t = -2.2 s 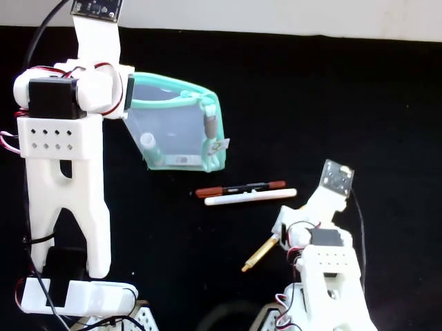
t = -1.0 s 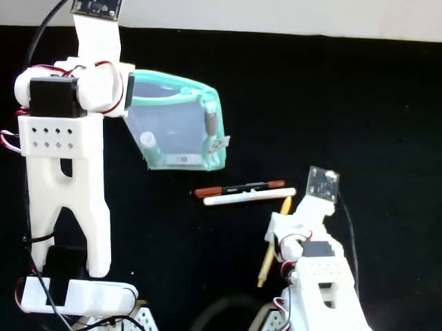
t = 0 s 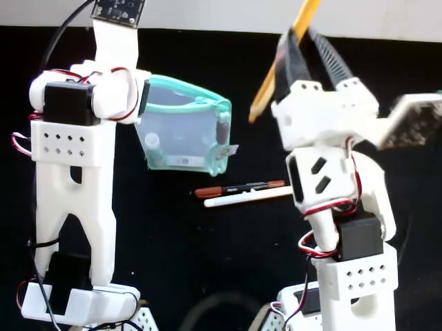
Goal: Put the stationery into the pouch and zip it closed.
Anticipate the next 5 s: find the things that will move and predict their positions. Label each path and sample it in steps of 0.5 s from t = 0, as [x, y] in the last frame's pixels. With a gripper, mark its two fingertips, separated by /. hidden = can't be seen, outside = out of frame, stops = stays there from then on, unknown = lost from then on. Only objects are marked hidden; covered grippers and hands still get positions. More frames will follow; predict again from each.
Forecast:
yellow pen: [285, 57] [241, 37] [194, 39] [177, 31] [175, 52] [173, 96] [176, 124] [191, 139] stops
left gripper: [130, 108]/[133, 100] [130, 108]/[133, 100] [130, 108]/[133, 100] [130, 108]/[133, 100] [131, 106]/[134, 99] [132, 105]/[135, 97] [132, 104]/[135, 96] [131, 103]/[133, 95] [124, 101]/[126, 94] stops
right gripper: [290, 30]/[309, 28] [245, 14]/[263, 10] [191, 18]/[206, 13] [171, 8]/[185, 4] [167, 30]/[180, 24] [165, 77]/[177, 71] [163, 97]/[184, 85] [183, 92]/[206, 80] [242, 99]/[251, 97] [265, 152]/[273, 151] [276, 179]/[283, 173]

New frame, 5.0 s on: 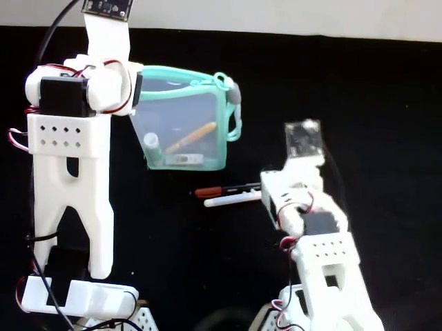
white pen: [250, 197] [250, 197] [250, 197] [250, 196] [252, 196] [263, 204] [270, 204] [272, 215] [265, 222] stops
black marker with brown caps: [240, 188] [240, 188] [240, 188] hidden hidden [248, 199] [255, 186] [253, 158] [221, 155] [187, 169] [165, 199]
right gripper: [276, 179]/[283, 173] [270, 200]/[264, 190] [255, 201]/[240, 189] [247, 198]/[229, 189] [244, 197]/[235, 189] [255, 203]/[247, 196] [260, 189]/[255, 182] [243, 136]/[249, 130] [213, 59]/[220, 57] [221, 74]/[228, 72] [247, 177]/[250, 173]

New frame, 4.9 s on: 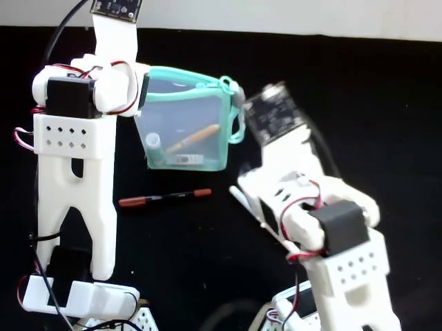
white pen: [265, 222] [265, 222] hidden hidden hidden [264, 103] [225, 59] [188, 26] [166, 30] [163, 25] [160, 33]
left gripper: [129, 100]/[132, 92] [116, 99]/[118, 91] [116, 99]/[118, 91] [116, 99]/[118, 91] [116, 99]/[118, 91] [119, 99]/[122, 92] [124, 98]/[127, 91] [128, 97]/[131, 89] stops
right gripper: [243, 168]/[249, 165] [261, 217]/[255, 205] [258, 214]/[251, 204] [257, 208]/[252, 200] [256, 171]/[259, 165] [258, 79]/[274, 77] [220, 35]/[236, 34] [183, 1]/[198, 0] [153, 3]/[168, 1] [145, 0]/[160, 0] [140, 2]/[155, 0]

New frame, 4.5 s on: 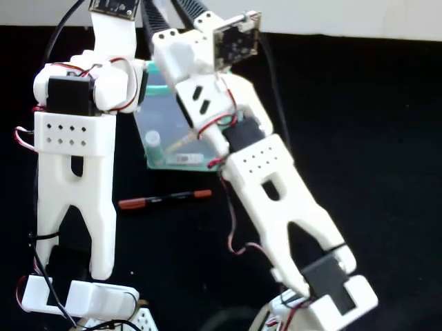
translucent pouch with mint trim: [181, 115] [179, 115] [177, 114] [176, 115] [175, 115] [175, 114] [174, 114] [171, 113] [164, 112] [163, 112] [158, 110]
yellow pen: [191, 138] [190, 137] [190, 136] [189, 136] [189, 136] [189, 136] [188, 135] [186, 135] [182, 133] [181, 132] [178, 131]
white pen: [163, 25] [160, 33] [160, 44] [162, 72] [161, 114] [160, 134] [159, 134] [157, 133] [152, 132] [151, 132] [147, 130]
left gripper: [128, 95]/[131, 88] [126, 95]/[129, 87] [124, 94]/[126, 87] [122, 94]/[124, 86] [121, 93]/[123, 86] [119, 93]/[122, 85] [118, 93]/[120, 85] [113, 92]/[115, 85] [104, 92]/[105, 85] [102, 92]/[102, 85] [93, 92]/[94, 85]
right gripper: [145, 0]/[160, 0] [140, 2]/[155, 0] [142, 10]/[157, 7] [151, 42]/[167, 37] [154, 73]/[171, 64] [178, 60]/[199, 48] [222, 68]/[244, 58] [247, 144]/[266, 136] [247, 206]/[246, 190] [228, 226]/[215, 210] [204, 220]/[182, 213]

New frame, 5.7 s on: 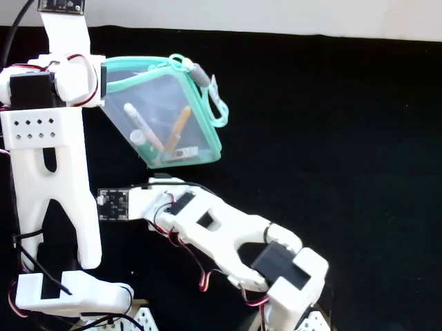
translucent pouch with mint trim: [158, 110] [158, 110] [158, 110] [161, 111] [176, 114] [182, 114] [182, 114] [174, 113] [170, 112] stops
yellow pen: [178, 131] [178, 131] [178, 131] [180, 132] [190, 136] [195, 137] [195, 137] [189, 135] [186, 134] stops
white pen: [147, 130] [147, 130] [147, 130] [149, 131] [165, 133] [188, 134] [188, 134] [183, 132] [179, 130] stops
black marker with brown caps: hidden hidden hidden hidden hidden [165, 205] [166, 215] hidden hidden [166, 217] hidden
left gripper: [93, 92]/[94, 85] [93, 92]/[94, 85] [93, 92]/[94, 85] [98, 93]/[99, 85] [120, 93]/[123, 86] [130, 94]/[133, 86] [130, 94]/[133, 86] [118, 91]/[120, 83] [112, 90]/[113, 83] [107, 90]/[108, 83] [107, 90]/[108, 83]
right gripper: [175, 203]/[154, 200] [168, 200]/[159, 197] [173, 201]/[164, 198] [194, 187]/[190, 182] [199, 151]/[204, 146] [198, 145]/[200, 141] [207, 215]/[197, 210] [192, 223]/[173, 222] [180, 219]/[160, 221] [172, 215]/[152, 220] [170, 215]/[157, 219]

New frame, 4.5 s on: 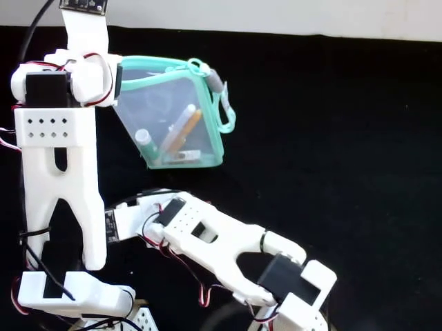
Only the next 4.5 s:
translucent pouch with mint trim: [166, 112] [166, 112] [169, 112] [174, 111] [180, 111] [183, 111] stops
yellow pen: [184, 133] [184, 133] [185, 133] [189, 132] [193, 131] [196, 130] stops
white pen: [177, 130] [177, 130] [179, 129] [183, 127] [187, 126] [190, 124] stops
black marker with brown caps: [166, 217] hidden hidden hidden hidden [235, 96] [200, 21] [191, 44] [182, 67] [175, 86]
left gripper: [107, 90]/[108, 83] [107, 90]/[108, 83] [111, 91]/[112, 83] [119, 91]/[121, 83] [128, 91]/[131, 84] [134, 91]/[137, 84] [135, 90]/[138, 82] stops
right gripper: [172, 215]/[152, 220] [170, 215]/[157, 219] [178, 201]/[171, 203] [201, 166]/[201, 165] [224, 130]/[231, 127] [225, 80]/[239, 75] [195, 7]/[212, 3] [186, 28]/[207, 22] [176, 48]/[201, 40] [169, 65]/[197, 54]

